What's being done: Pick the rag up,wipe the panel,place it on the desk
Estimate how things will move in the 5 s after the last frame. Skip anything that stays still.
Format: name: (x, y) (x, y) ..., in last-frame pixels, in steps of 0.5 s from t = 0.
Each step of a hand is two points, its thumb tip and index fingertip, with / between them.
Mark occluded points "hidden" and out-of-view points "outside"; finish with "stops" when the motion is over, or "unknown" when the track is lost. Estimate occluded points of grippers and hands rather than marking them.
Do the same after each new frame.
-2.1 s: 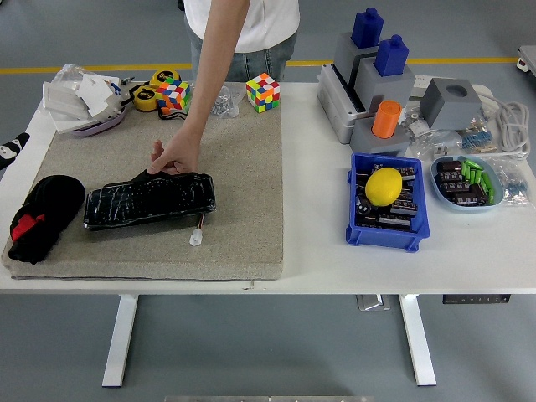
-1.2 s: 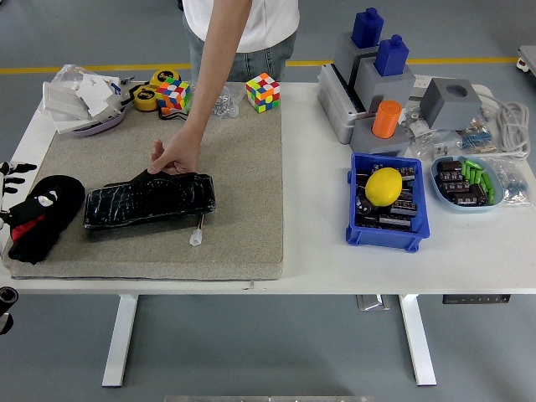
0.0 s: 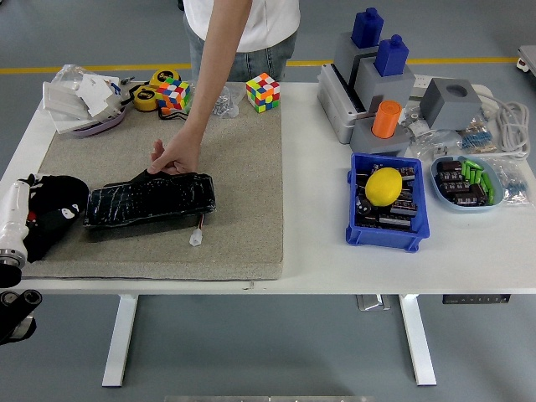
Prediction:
black rag with red patch: (49, 218) (52, 219) (54, 219) (52, 217) (48, 211) (52, 199) (73, 200) (94, 203) (121, 203) (144, 201) (164, 197)
left robot hand: (79, 209)/(55, 180) (72, 209)/(57, 181) (70, 205)/(56, 178) (65, 202)/(53, 177) (59, 195)/(49, 170) (64, 184)/(56, 157) (85, 185)/(77, 157) (111, 188)/(103, 160) (140, 190)/(134, 161) (162, 187)/(159, 158) (182, 182)/(181, 154)

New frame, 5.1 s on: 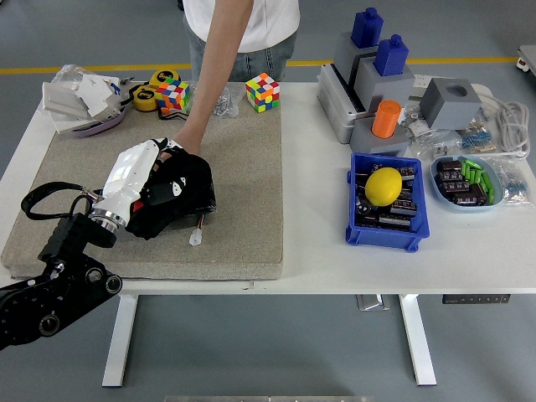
black rag with red patch: (167, 196) (177, 195) (178, 197) (165, 197) (145, 196) (120, 197) (88, 199) (65, 201) (83, 199) (113, 197) (145, 196)
left robot hand: (186, 181)/(186, 153) (196, 181)/(198, 154) (196, 185)/(197, 157) (180, 185)/(182, 158) (159, 183)/(158, 157) (132, 184)/(129, 158) (99, 185)/(94, 159) (77, 186)/(72, 160) (97, 185)/(93, 159) (130, 183)/(128, 157) (161, 184)/(161, 157)

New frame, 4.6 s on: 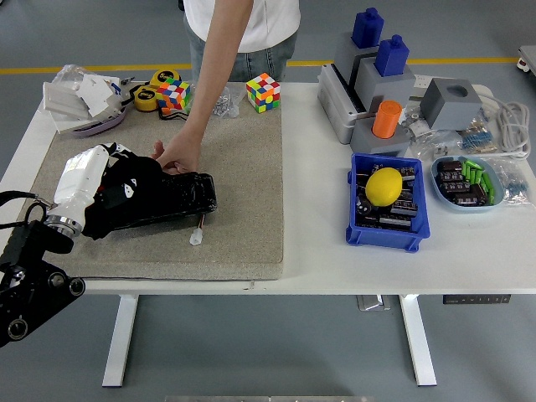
black rag with red patch: (120, 196) (151, 196) (169, 197) (183, 197) (174, 198) (147, 197) (126, 199) (99, 200) (78, 199) (87, 197) (118, 195)
left robot hand: (137, 183)/(136, 157) (167, 184)/(167, 157) (187, 186)/(188, 159) (201, 187)/(204, 161) (191, 186)/(194, 160) (163, 185)/(163, 159) (141, 186)/(140, 159) (112, 185)/(109, 159) (91, 184)/(87, 157) (102, 182)/(98, 156) (133, 180)/(131, 154)

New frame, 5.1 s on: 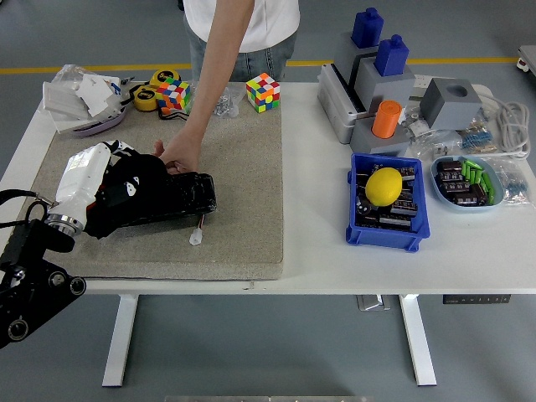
black rag with red patch: (125, 195) (164, 200) (192, 199) (169, 199) (143, 199) (111, 200) (83, 200) (63, 197) (46, 201) (42, 212) (45, 215)
left robot hand: (140, 180)/(139, 154) (182, 188)/(184, 162) (209, 188)/(214, 163) (187, 187)/(190, 161) (159, 185)/(160, 159) (126, 187)/(125, 160) (97, 185)/(93, 159) (76, 182)/(71, 156) (59, 185)/(53, 160) (54, 196)/(46, 171) (53, 203)/(40, 174)

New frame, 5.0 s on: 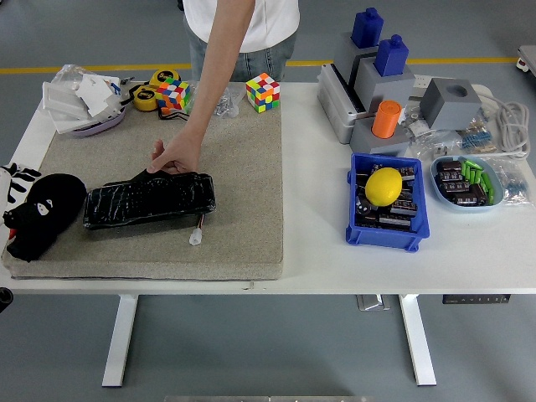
left robot hand: (53, 203)/(40, 174) (52, 195)/(28, 154) (54, 166)/(18, 131) (48, 134)/(7, 100) (43, 113)/(1, 80) (41, 105)/(0, 74) (41, 106)/(2, 77) (41, 109)/(5, 83) (37, 105)/(4, 81) (35, 104)/(3, 88) (40, 112)/(6, 87)

